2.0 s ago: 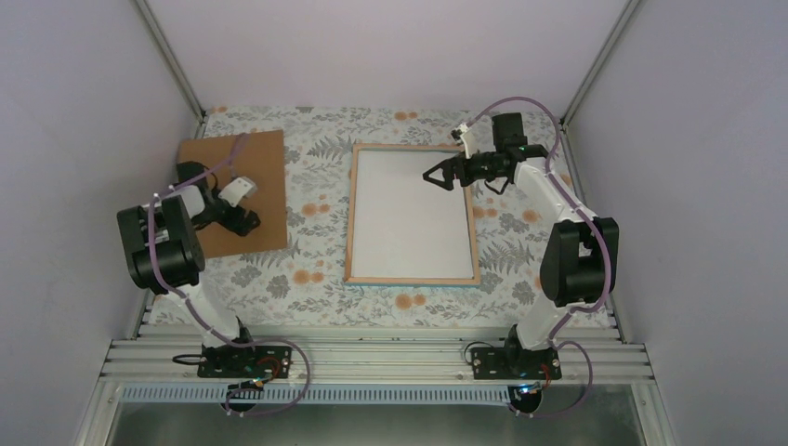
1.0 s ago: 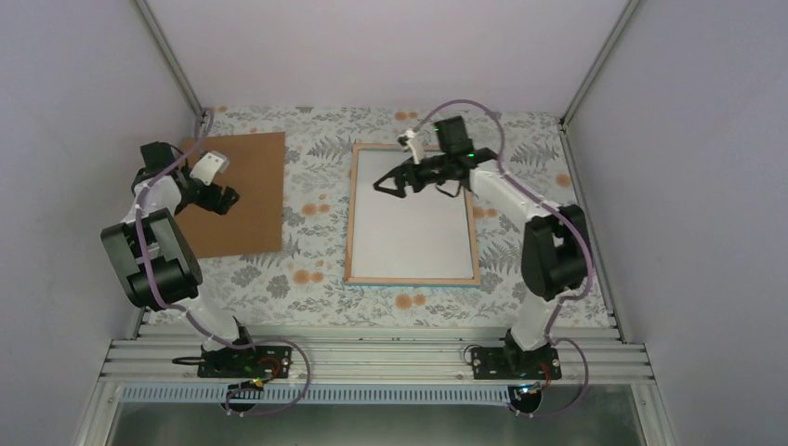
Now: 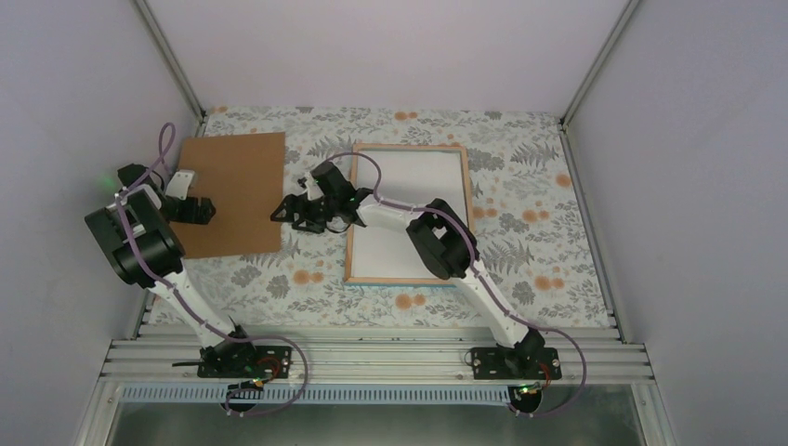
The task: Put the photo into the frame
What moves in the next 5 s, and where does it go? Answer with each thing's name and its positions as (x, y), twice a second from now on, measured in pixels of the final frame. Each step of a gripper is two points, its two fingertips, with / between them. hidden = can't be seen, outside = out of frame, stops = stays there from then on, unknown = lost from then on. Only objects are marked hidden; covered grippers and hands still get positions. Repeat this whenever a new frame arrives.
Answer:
brown backing board: (229, 195) (228, 195) (228, 195) (228, 195) (229, 194) (230, 192) (233, 184) (243, 181) (248, 173) (249, 166) (257, 143)
robot's left gripper: (181, 208)/(214, 211) (180, 207)/(212, 212) (164, 208)/(199, 211) (159, 215)/(194, 216) (165, 219)/(199, 219) (171, 219)/(203, 217) (169, 197)/(202, 199) (186, 197)/(208, 198) (197, 187)/(209, 187) (206, 184)/(207, 184) (199, 165)/(200, 164)
robot's right gripper: (273, 218)/(294, 227) (267, 218)/(285, 229) (270, 219)/(286, 229) (273, 217)/(289, 227) (273, 217)/(289, 227) (273, 217)/(289, 227) (276, 218)/(290, 227) (292, 214)/(305, 223) (296, 212)/(309, 221) (294, 209)/(309, 217) (300, 155)/(327, 146)

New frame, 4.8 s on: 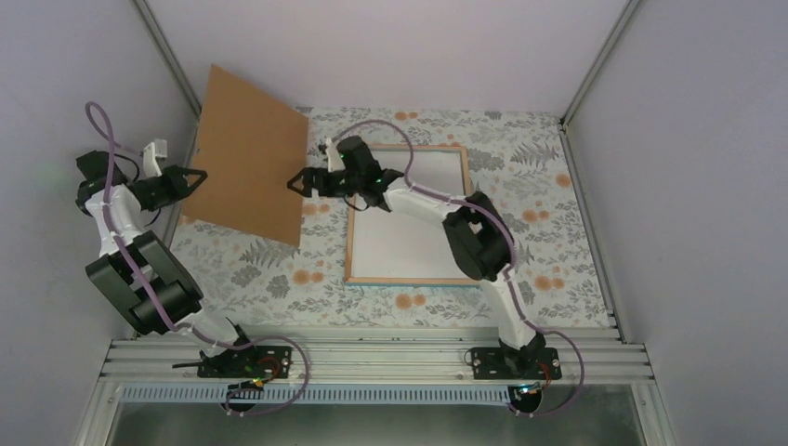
brown backing board: (250, 159) (267, 118) (280, 102) (290, 102) (299, 103) (334, 103) (377, 103) (410, 144) (424, 186) (421, 215) (418, 219)
robot's left gripper: (203, 174)/(204, 173) (200, 142)/(200, 142) (221, 128)/(221, 128) (226, 133)/(226, 133) (226, 134)/(226, 135) (224, 134)/(231, 140) (192, 114)/(224, 118) (197, 98)/(225, 101) (271, 112)/(289, 128) (338, 174)/(344, 183) (362, 192)/(361, 199)
robot's right gripper: (290, 183)/(314, 185) (343, 147)/(364, 131) (379, 129)/(387, 120) (379, 118)/(381, 117) (365, 118)/(364, 117) (368, 115)/(368, 115) (416, 89)/(416, 89) (435, 115)/(435, 113) (443, 229)/(443, 228) (441, 263)/(441, 263) (442, 274)/(442, 274)

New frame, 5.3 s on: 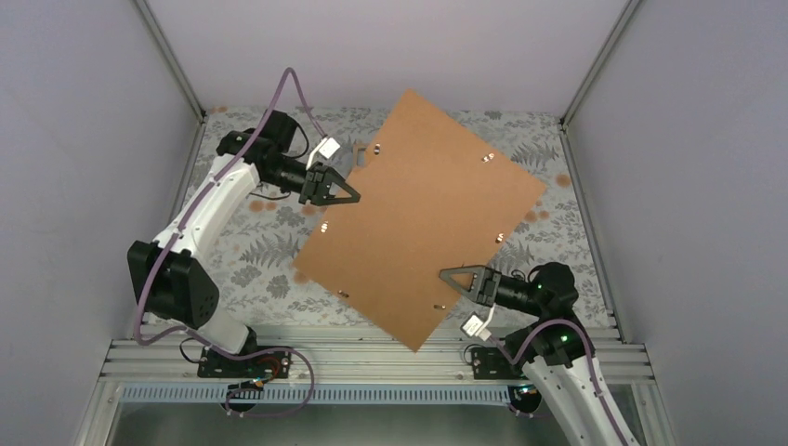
brown backing board: (419, 217) (409, 214) (382, 191) (382, 189) (383, 193) (387, 201) (393, 208) (396, 208) (400, 208) stops
robot's left gripper: (360, 197)/(359, 198) (353, 202)/(353, 202) (340, 181)/(340, 181) (342, 181)/(342, 181) (342, 184)/(342, 184) (347, 188)/(347, 188) (353, 198)/(353, 197) (354, 196)/(354, 196) (357, 198)/(357, 198) (362, 198)/(362, 198) (364, 197)/(366, 196)
robot's right gripper: (442, 273)/(441, 274) (460, 254)/(458, 233) (467, 268)/(477, 233) (458, 222)/(483, 193) (467, 199)/(487, 197) (467, 220)/(478, 223) (463, 221)/(470, 223) stops

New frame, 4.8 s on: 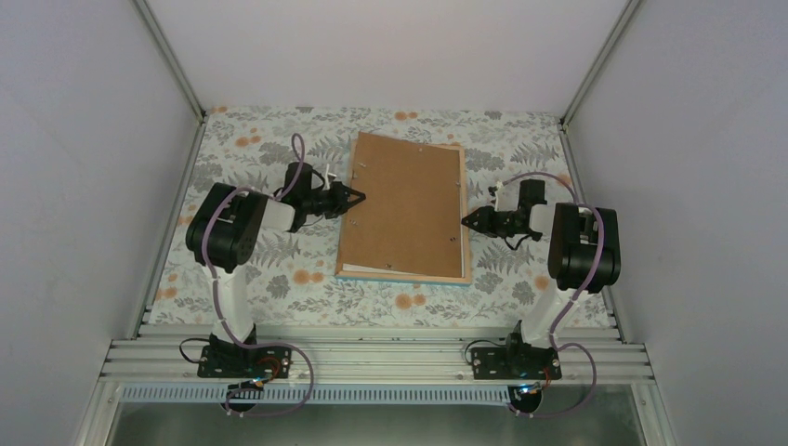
brown backing board: (405, 206) (405, 208) (405, 208) (406, 207) (407, 209) (407, 210) (401, 212) (381, 211) stops
wooden picture frame: (405, 212) (405, 209) (405, 211) (406, 212) (407, 212) (407, 212) (401, 212) (381, 212) stops
robot's left gripper: (364, 198)/(365, 198) (361, 205)/(377, 202) (354, 207)/(384, 213) (353, 203)/(382, 218) (353, 204)/(380, 220) (336, 198)/(362, 209) (321, 199)/(335, 203) (319, 210)/(330, 214) (301, 209)/(319, 217) (311, 212)/(331, 225) (314, 212)/(334, 226)
robot's right gripper: (461, 222)/(466, 224) (461, 222)/(467, 224) (461, 223)/(467, 226) (461, 220)/(471, 224) (461, 215)/(475, 220) (462, 211)/(476, 216) (453, 210)/(464, 212) (433, 216)/(443, 216) (426, 199)/(439, 196) (377, 226)/(387, 220) (374, 235)/(384, 228)

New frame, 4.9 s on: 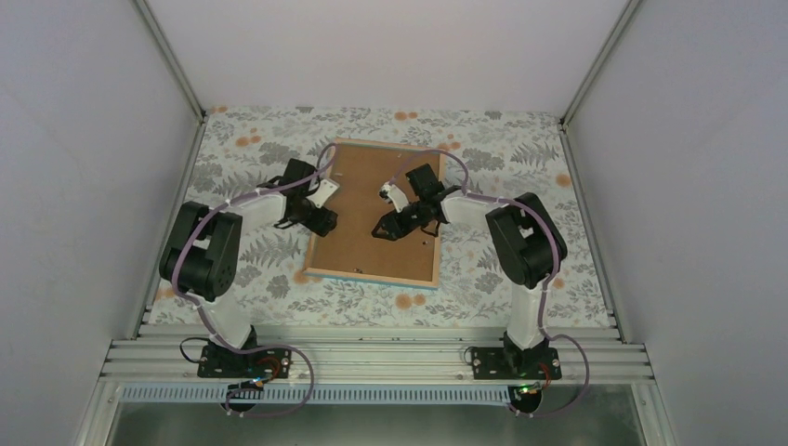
robot's left gripper: (314, 212)/(335, 226) (311, 212)/(330, 227) (313, 213)/(326, 227) (315, 215)/(323, 229) (313, 215)/(320, 229) (314, 216)/(320, 230) (322, 205)/(330, 229) (348, 252)/(344, 281) (361, 263)/(352, 289) (357, 273)/(351, 288) (359, 284)/(352, 299)
robot's right gripper: (373, 234)/(383, 228) (377, 237)/(386, 230) (378, 238)/(387, 230) (379, 238)/(387, 230) (380, 238)/(388, 230) (380, 238)/(388, 230) (382, 238)/(390, 230) (386, 248)/(393, 241) (386, 251)/(391, 245) (386, 250)/(391, 245) (386, 257)/(391, 252)

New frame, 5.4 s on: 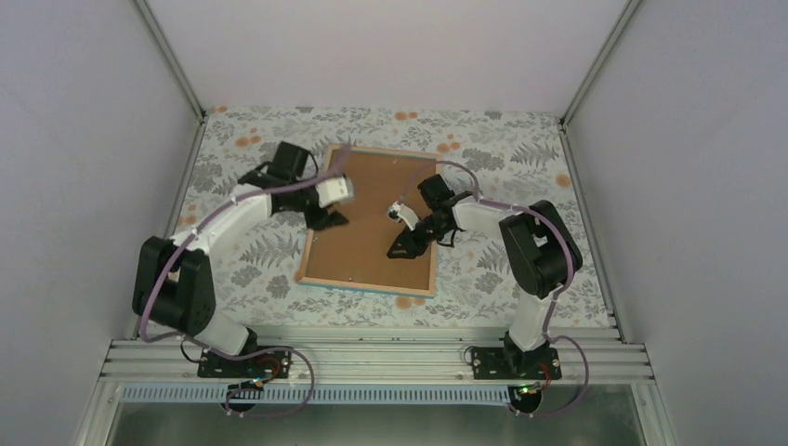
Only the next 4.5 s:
robot's left gripper: (343, 201)/(347, 222) (311, 167)/(327, 177) (319, 176)/(334, 187) (322, 168)/(332, 175) (322, 169)/(329, 173) (318, 177)/(326, 182) (313, 178)/(324, 186) (312, 177)/(327, 188) stops
robot's right gripper: (388, 255)/(393, 249) (377, 220)/(384, 213) (377, 223)/(383, 218) (378, 224)/(384, 218) (378, 224)/(384, 218) (379, 232)/(385, 226) (382, 234)/(389, 227) (387, 230)/(395, 223) (414, 187)/(432, 173) (429, 194)/(449, 178)

